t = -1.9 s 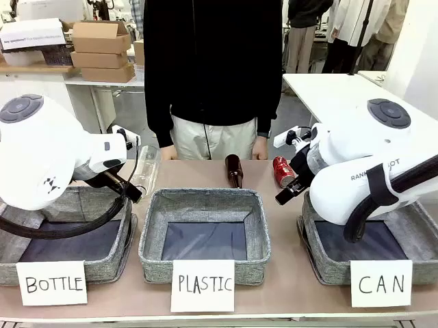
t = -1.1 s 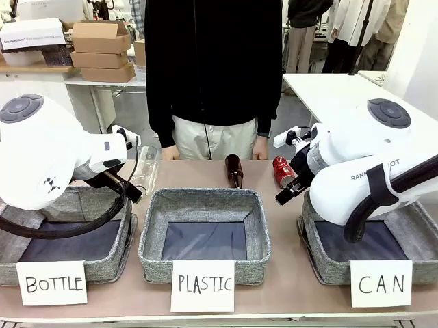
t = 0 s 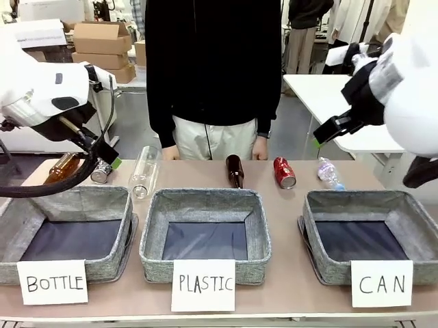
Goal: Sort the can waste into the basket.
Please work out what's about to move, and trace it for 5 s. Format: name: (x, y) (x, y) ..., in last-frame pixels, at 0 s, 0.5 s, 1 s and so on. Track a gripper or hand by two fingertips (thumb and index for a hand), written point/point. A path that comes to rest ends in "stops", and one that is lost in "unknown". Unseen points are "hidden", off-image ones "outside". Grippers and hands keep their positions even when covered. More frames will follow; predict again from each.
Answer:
large clear plastic bottle: (144, 172) (144, 172) (144, 172) (144, 173) (179, 98) (201, 14) (194, 51) (200, 185) (202, 237) stops
hand on the left: (177, 163)/(171, 167) (174, 162)/(169, 167) (164, 139)/(142, 144) (160, 150)/(132, 153) (189, 100)/(164, 90) (209, 24)/(187, 2) (205, 67)/(172, 41) (202, 172)/(191, 180) (190, 178)/(185, 190) (167, 161)/(162, 166) (164, 161)/(159, 167)
hand on the right: (253, 159)/(258, 163) (252, 159)/(257, 163) (252, 159)/(257, 163) (251, 158)/(256, 162) (251, 158)/(256, 162) (252, 159)/(257, 163) (253, 159)/(258, 163) (257, 156)/(261, 160) (255, 156)/(259, 161) (247, 157)/(252, 162) (240, 157)/(244, 162)
robot's left gripper: (115, 164)/(89, 146) (119, 169)/(102, 164) (34, 118)/(36, 156) (32, 116)/(29, 158) stops
robot's right gripper: (345, 132)/(314, 143) (330, 164)/(301, 162) (386, 159)/(383, 118) (391, 160)/(387, 115) (380, 165)/(369, 126) (316, 165)/(289, 162) (322, 161)/(294, 159) (312, 160)/(285, 160) (295, 175)/(270, 176) (296, 181)/(271, 182) (284, 183)/(281, 183)

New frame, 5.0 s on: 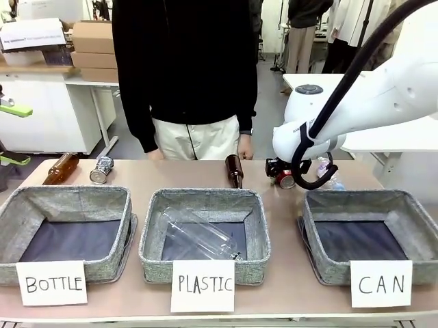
dark brown glass bottle: (234, 171) (234, 171) (221, 151) (203, 100) (198, 49) (170, 52) (108, 135) (88, 195) (81, 238) stops
red soda can: (284, 172) (281, 172) (294, 159) (325, 151) (370, 172) (389, 199) (368, 238) (360, 246) (357, 246) stops
hand on the left: (164, 161)/(159, 167) (165, 161)/(160, 167) (171, 160)/(166, 167) (177, 145)/(173, 152) (189, 70)/(191, 79) (173, 56)/(170, 63) (115, 134)/(92, 132) (96, 189)/(69, 190) (107, 211)/(84, 217) (174, 149)/(167, 153) (165, 159)/(160, 165)
hand on the right: (240, 157)/(244, 162) (238, 154)/(243, 159) (218, 143)/(230, 152) (201, 95)/(207, 114) (202, 50)/(201, 68) (215, 56)/(211, 70) (244, 139)/(247, 144) (248, 154)/(251, 159) (246, 154)/(248, 159) (239, 158)/(243, 163) (237, 156)/(241, 161)
robot's right gripper: (284, 183)/(281, 183) (286, 182)/(274, 182) (287, 180)/(275, 180) (339, 160)/(326, 161) (412, 200)/(402, 199) (409, 193)/(392, 192) (409, 189)/(390, 188) (403, 182)/(383, 177) (369, 124)/(368, 85) (373, 139)/(365, 106) (374, 138)/(365, 105)

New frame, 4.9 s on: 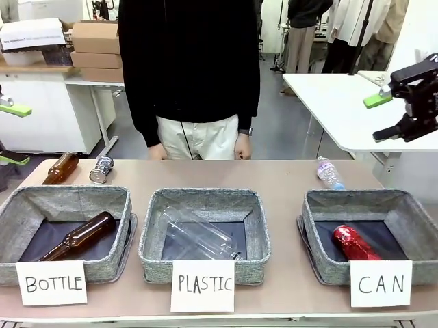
silver and black can: (101, 169) (101, 169) (101, 169) (101, 169) (101, 169) (101, 169) (101, 169) (103, 169) (105, 168) (105, 160) (71, 141)
small water bottle with blue cap: (330, 174) (330, 174) (330, 174) (328, 175) (287, 112) (220, 7) (222, 19) (216, 195) (227, 225) stops
hand on the left: (165, 159)/(160, 165) (166, 159)/(162, 166) (169, 159)/(165, 166) (178, 159)/(173, 165) (179, 159)/(174, 165) (176, 160)/(171, 166) (174, 160)/(169, 166) (170, 159)/(165, 164) (168, 159)/(163, 164) (168, 161)/(163, 167) (163, 161)/(158, 167)
hand on the right: (236, 156)/(240, 161) (238, 156)/(242, 161) (249, 158)/(256, 162) (296, 171)/(312, 170) (277, 113)/(292, 110) (214, 8)/(222, 5) (212, 24)/(229, 5) (218, 189)/(215, 201) (228, 207)/(224, 217) (235, 146)/(239, 152) (234, 153)/(238, 158)
robot's left gripper: (28, 115)/(27, 158) (32, 121)/(26, 159) (93, 144)/(63, 150) (97, 147)/(67, 151) (119, 158)/(92, 161) (120, 162)/(93, 163) (118, 171)/(92, 172) (109, 175)/(103, 175) (111, 174)/(100, 174) (112, 169)/(101, 170) (90, 129)/(77, 133)

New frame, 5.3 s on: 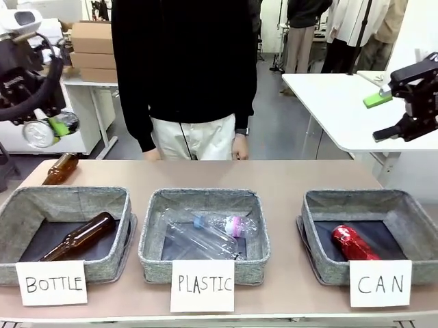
amber glass bottle: (61, 169) (61, 169) (61, 169) hidden hidden hidden (201, 34) (198, 31) (198, 29) (175, 55) (119, 120)
silver and black can: (51, 130) (82, 128) (257, 130) (308, 175) (348, 216) (340, 240) (336, 248) stops
hand on the left: (160, 161)/(155, 167) (160, 161)/(155, 167) (170, 160)/(165, 165) outside outside outside (204, 44)/(194, 43) (194, 33)/(203, 45) (191, 27)/(203, 44) (172, 51)/(177, 66) (126, 112)/(115, 122)
hand on the right: (233, 157)/(238, 162) (234, 157)/(239, 162) (240, 159)/(245, 163) (244, 157)/(248, 162) stops
robot's left gripper: (65, 135)/(51, 139) (94, 133)/(81, 137) (264, 132)/(252, 131) (367, 210)/(354, 201) (368, 219)/(347, 202) (370, 218)/(346, 198) (359, 211)/(333, 189) (268, 124)/(239, 122) (136, 72)/(118, 100) (74, 88)/(78, 126) (84, 82)/(84, 119)
robot's right gripper: (375, 138)/(366, 105) (383, 128)/(376, 93) outside outside outside outside outside outside (347, 95)/(335, 51) (327, 104)/(324, 56) (327, 97)/(322, 47)

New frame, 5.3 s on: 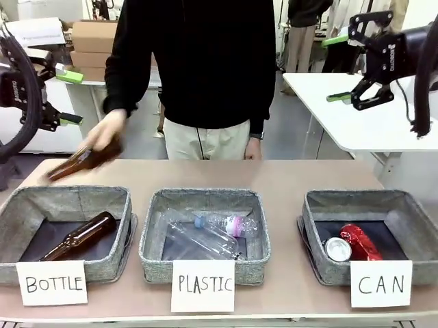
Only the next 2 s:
amber glass bottle: (86, 159) (52, 238) (51, 238) (53, 239) (56, 240)
hand on the left: (98, 148)/(77, 155) (63, 233)/(35, 235) (116, 141)/(105, 143) (134, 150)/(125, 153) (152, 158)/(146, 163)
hand on the right: (246, 157)/(250, 162) (247, 154)/(249, 159) (243, 156)/(247, 161) (240, 156)/(244, 160) (237, 155)/(241, 160)

